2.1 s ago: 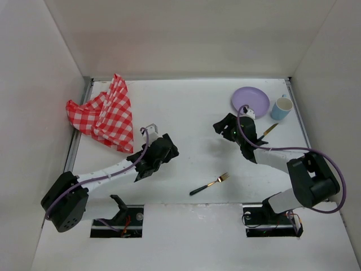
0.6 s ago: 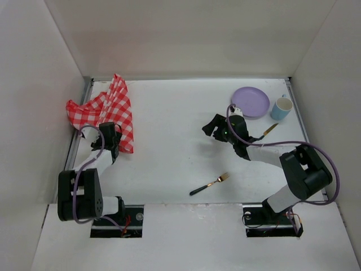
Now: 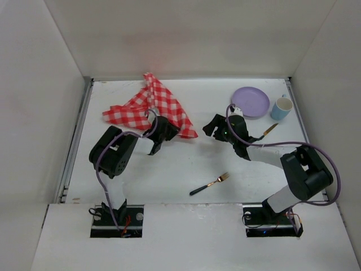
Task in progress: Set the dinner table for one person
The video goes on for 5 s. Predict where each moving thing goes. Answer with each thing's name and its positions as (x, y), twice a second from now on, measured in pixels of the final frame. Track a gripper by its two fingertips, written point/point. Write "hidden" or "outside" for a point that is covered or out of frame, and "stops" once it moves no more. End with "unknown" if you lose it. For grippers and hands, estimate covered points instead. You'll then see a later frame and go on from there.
red checkered cloth: (152, 110) (172, 107) (172, 107) (172, 107) (173, 108) (176, 111) (178, 113) (178, 114) (178, 114) (178, 116) (170, 121)
robot's left gripper: (177, 130)/(179, 129) (165, 129)/(174, 123) (148, 137)/(155, 130) (139, 145)/(144, 138) (150, 145)/(158, 137) (160, 126)/(162, 125) (148, 124)/(149, 122) (150, 119)/(160, 113) (184, 112)/(196, 113) (173, 116)/(175, 116) (122, 141)/(123, 139)
robot's right gripper: (203, 128)/(214, 131) (203, 127)/(209, 128) (164, 126)/(175, 123) (161, 125)/(168, 121) (171, 117)/(172, 117) (216, 112)/(216, 113) (230, 128)/(231, 128) (228, 138)/(234, 143) (223, 133)/(233, 138) (220, 134)/(229, 139) (213, 140)/(222, 144)

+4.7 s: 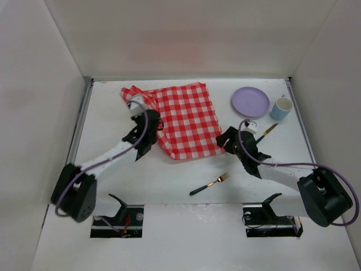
red checkered cloth: (178, 119) (164, 123) (164, 125) (164, 126) (166, 124) (176, 122) (180, 124) stops
robot's left gripper: (148, 115)/(151, 114) (117, 149)/(119, 146) (108, 147)/(116, 138) (115, 142)/(121, 135) (120, 139)/(125, 132) (134, 133)/(140, 127) (136, 141)/(142, 135) (133, 139)/(140, 133) (150, 133)/(159, 128) (152, 137)/(161, 132) (151, 136)/(160, 132)
robot's right gripper: (217, 137)/(226, 142) (212, 139)/(222, 143) (218, 140)/(220, 141) (215, 138)/(225, 142) (218, 139)/(218, 139) (230, 136)/(230, 136) (234, 140)/(234, 140) (234, 137)/(242, 143) (250, 116)/(254, 121) (256, 112)/(258, 117) (253, 114)/(254, 116)

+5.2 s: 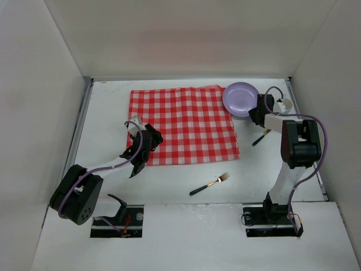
purple plate: (241, 99) (229, 82) (177, 127) (178, 129) stops
light blue mug: (281, 108) (281, 108) (281, 108) (281, 108) (281, 108) hidden (281, 108) (279, 108) (274, 98) (228, 79) (213, 91)
robot's left gripper: (150, 137)/(159, 132) (147, 137)/(155, 132) (136, 136)/(144, 130) (136, 138)/(144, 132) (136, 138)/(144, 132) (142, 139)/(149, 134) stops
robot's right gripper: (252, 115)/(252, 115) (245, 95)/(245, 95) (197, 129)/(197, 129) (197, 129)/(198, 130) (198, 125)/(207, 127) (280, 94)/(284, 98) (289, 106)/(296, 113) (287, 110)/(289, 112) (286, 103)/(287, 103) (240, 80)/(241, 80) (223, 90)/(224, 90)

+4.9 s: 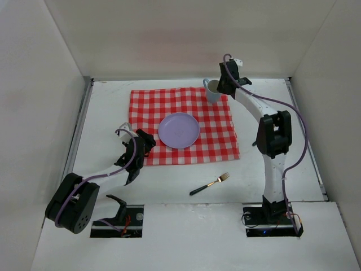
gold fork with dark handle: (209, 184) (209, 184) (209, 184) (209, 184) (209, 184) (209, 184) (201, 171) (173, 129) hidden (144, 133) (144, 133)
robot's left gripper: (143, 140)/(151, 135) (143, 141)/(151, 135) (146, 140)/(155, 135) (185, 148)/(195, 150) (195, 176)/(205, 186) (195, 182)/(201, 190) (197, 179)/(199, 182) (170, 138)/(173, 138) (146, 141)/(150, 141) (145, 140)/(149, 140) (143, 142)/(146, 142)
robot's right gripper: (223, 89)/(224, 89) (222, 94)/(223, 95) (218, 88)/(228, 91) (234, 95)/(236, 95) (227, 118)/(227, 118) (225, 125)/(225, 125) (228, 125)/(234, 127) (227, 125)/(233, 127) (226, 126)/(232, 128) (223, 127)/(230, 130) (223, 129)/(229, 131)

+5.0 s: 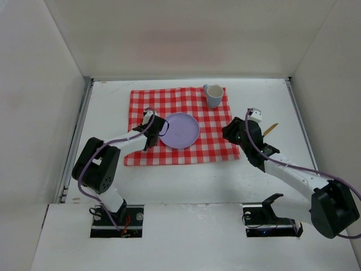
gold knife with dark handle: (265, 134) (265, 134) (265, 134) (265, 134) (265, 134) (265, 133) (235, 120) (211, 130) (214, 130) stops
robot's left gripper: (143, 142)/(146, 142) (140, 139)/(150, 140) (162, 135)/(173, 135) (162, 137)/(171, 135) (162, 135)/(171, 133) (155, 133)/(164, 130) (147, 133)/(156, 130) stops
robot's right gripper: (223, 129)/(229, 131) (222, 129)/(229, 131) (251, 129)/(251, 130) (263, 137)/(269, 142) (259, 137)/(264, 141) (260, 137)/(261, 137) (236, 125)/(237, 126) (212, 135)/(213, 135) (215, 136)/(216, 136) (215, 137)/(216, 136) (212, 135)/(219, 135)

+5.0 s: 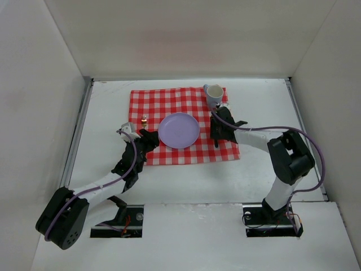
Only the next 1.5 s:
robot's left gripper: (147, 135)/(156, 131) (137, 136)/(145, 131) (105, 152)/(111, 143) (104, 159)/(111, 147)
robot's right gripper: (212, 135)/(219, 135) (230, 117)/(232, 118) (247, 128)/(252, 133) (242, 127)/(247, 133)

